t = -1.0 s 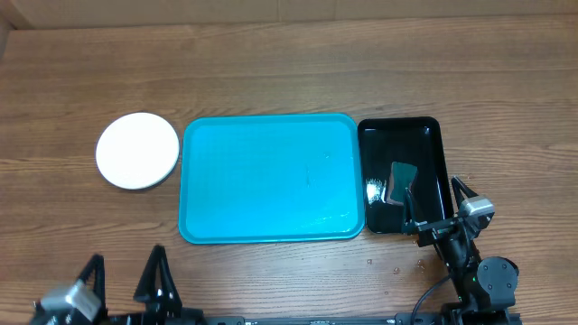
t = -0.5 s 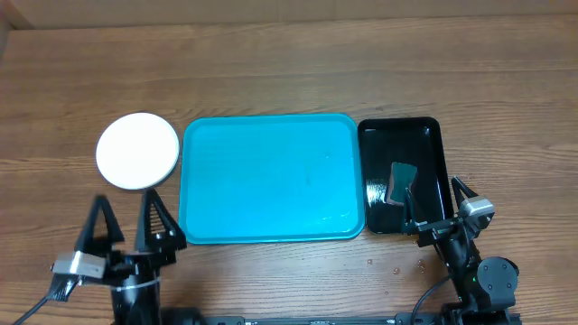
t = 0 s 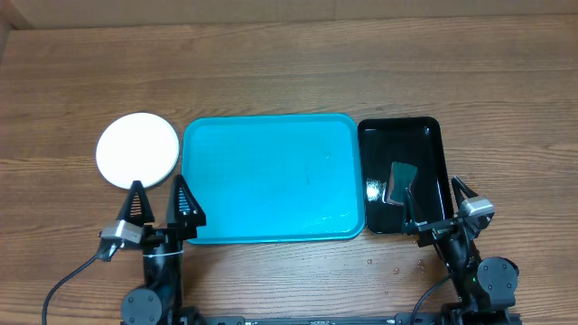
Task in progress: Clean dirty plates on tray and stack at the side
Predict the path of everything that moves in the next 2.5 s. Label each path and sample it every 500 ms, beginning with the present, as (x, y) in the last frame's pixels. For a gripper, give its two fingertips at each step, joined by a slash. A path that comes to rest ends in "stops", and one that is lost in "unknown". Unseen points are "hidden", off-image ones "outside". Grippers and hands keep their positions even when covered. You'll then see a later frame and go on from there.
robot's left gripper: (140, 181)/(178, 175) (158, 195)/(198, 185) (159, 195)/(203, 188) stops

